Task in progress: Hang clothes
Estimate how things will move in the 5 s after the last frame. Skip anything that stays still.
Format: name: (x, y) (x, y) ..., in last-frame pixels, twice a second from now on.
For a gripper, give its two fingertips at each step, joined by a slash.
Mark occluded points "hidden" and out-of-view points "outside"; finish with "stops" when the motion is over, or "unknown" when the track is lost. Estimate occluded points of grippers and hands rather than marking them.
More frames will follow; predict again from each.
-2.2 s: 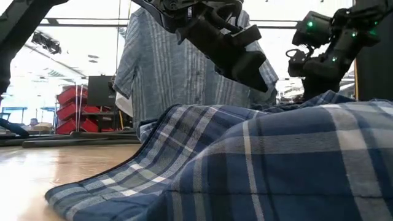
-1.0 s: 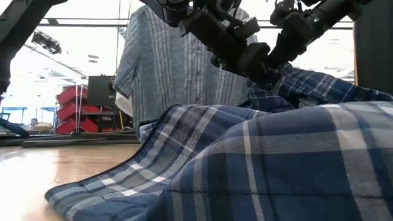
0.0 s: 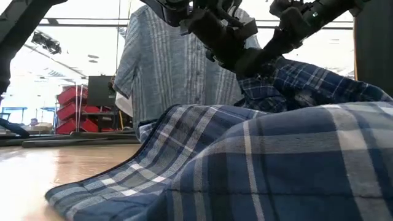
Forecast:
left gripper: (270, 85)/(255, 86) (262, 88)/(251, 88) (254, 90)/(248, 90) (248, 92)/(245, 91) (246, 93)/(243, 92) (248, 92)/(245, 92) (252, 91)/(249, 90) (242, 80)/(239, 79) (232, 75)/(229, 74) (218, 68)/(215, 68) (207, 66)/(205, 66)
right gripper: (253, 63)/(255, 65) (252, 63)/(254, 65) (250, 64)/(253, 66) (254, 62)/(257, 64) (269, 58)/(272, 60) (286, 59)/(289, 63) (300, 52)/(303, 55) (310, 58)/(314, 61) (307, 59)/(309, 62) (295, 57)/(297, 61) (280, 42)/(280, 49)

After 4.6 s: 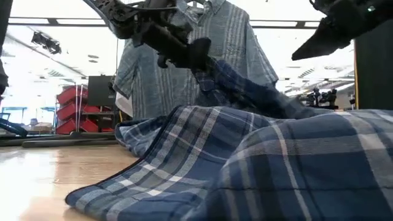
left gripper: (214, 66)/(211, 66) (206, 66)/(203, 66) (203, 66)/(200, 66) (194, 71)/(191, 71) (192, 70)/(190, 70) (193, 69)/(191, 69) (193, 68)/(191, 68) (193, 68)/(191, 68) (194, 67)/(191, 67) (195, 66)/(192, 66) (196, 64)/(193, 64)
right gripper: (292, 56)/(293, 60) (277, 38)/(276, 47) (279, 52)/(278, 61) (286, 63)/(286, 71) (280, 78)/(280, 83) (258, 97)/(260, 101) (245, 97)/(247, 100) (240, 105)/(246, 109) (244, 112)/(251, 117) (252, 111)/(257, 114) (259, 109)/(263, 111)

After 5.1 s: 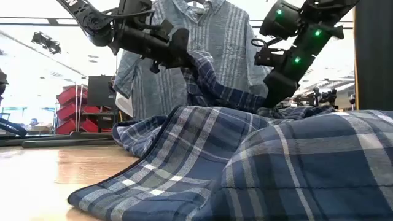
gray clothes hanger: (109, 136) (109, 136) (109, 136) (109, 136) (109, 136) (109, 136) (109, 136) (109, 136) (110, 136) (112, 131) (118, 111)
left gripper: (196, 64)/(193, 64) (171, 77)/(165, 76) (146, 90)/(136, 88) (120, 103)/(107, 101) (105, 122)/(89, 119) (100, 133)/(83, 130) (101, 134)/(80, 132) (102, 135)/(77, 133) (101, 137)/(84, 135) (104, 134)/(97, 132) (113, 116)/(108, 114)
right gripper: (261, 109)/(265, 110) (262, 106)/(266, 108) (264, 104)/(267, 106) (265, 101)/(268, 103) (261, 100)/(264, 101) (258, 99)/(261, 101) (256, 99)/(259, 101) (253, 99)/(257, 101) (252, 99)/(255, 101) (257, 88)/(260, 90) (269, 71)/(272, 73)

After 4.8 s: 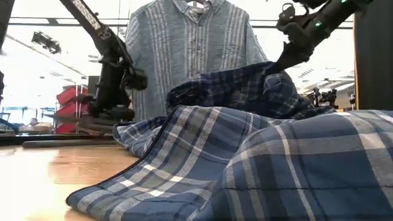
blue plaid shirt: (254, 153) (254, 152) (255, 152) (255, 151) (255, 151) (254, 150) (254, 150) (254, 149) (256, 146) (259, 142) (260, 141)
gray clothes hanger: (113, 123) (127, 92) (140, 61) (157, 33) (177, 29) (187, 38) (188, 42) (197, 46) (211, 53) (220, 53) (224, 50)
left gripper: (107, 128)/(103, 126) (120, 99)/(116, 95) (133, 69)/(129, 65) (147, 40)/(143, 36) (163, 34)/(159, 30) (174, 46)/(170, 41) (176, 50)/(172, 45) (188, 57)/(184, 52) (205, 65)/(202, 59) (213, 64)/(211, 58) (217, 62)/(214, 56)
right gripper: (266, 71)/(269, 74) (274, 70)/(276, 72) (281, 68)/(284, 71) (284, 66)/(286, 68) (273, 59)/(275, 62) (270, 56)/(272, 58) (270, 61)/(272, 64) (261, 46)/(264, 48) (248, 32)/(250, 35) (242, 31)/(244, 34) (261, 7)/(260, 20)

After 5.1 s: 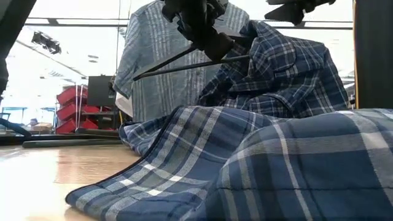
blue plaid shirt: (260, 141) (260, 141) (262, 138) (263, 139) (263, 138) (264, 137) (264, 136) (265, 135) (266, 134) (265, 130) (260, 118)
gray clothes hanger: (225, 49) (225, 48) (229, 45) (231, 46) (238, 40) (246, 32) (250, 25) (250, 23) (253, 18) (259, 12) hidden
left gripper: (217, 61)/(215, 55) (218, 60)/(216, 54) (223, 56)/(220, 50) (223, 52)/(220, 46) (214, 52)/(208, 48) (204, 52)/(194, 52) (201, 65)/(190, 71) (217, 83)/(206, 90) (225, 91)/(217, 96) (219, 78)/(216, 80) (205, 52)/(202, 54)
right gripper: (266, 1)/(265, 17) (290, 39)/(293, 46) (275, 30)/(280, 37) (274, 38)/(278, 43) (279, 36)/(283, 41) (285, 31)/(288, 35) (287, 26)/(291, 30) (286, 25)/(289, 29) (288, 21)/(292, 25) (294, 14)/(297, 19) (285, 13)/(289, 17)

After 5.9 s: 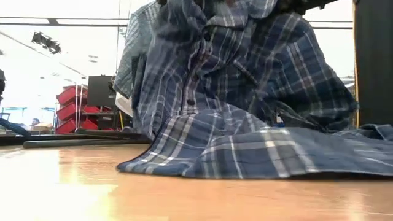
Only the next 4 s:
blue plaid shirt: (251, 97) (243, 86) (235, 75) (230, 74) (227, 71) (220, 66) (223, 62) (238, 63) (235, 68)
left gripper: (181, 5)/(177, 7) outside outside (243, 18)/(229, 20) (239, 25)/(226, 27) (234, 33)/(221, 35) (220, 52)/(211, 51) (219, 72)/(214, 70) outside
right gripper: (270, 10)/(274, 14) outside outside outside outside outside outside outside (236, 6)/(240, 9)

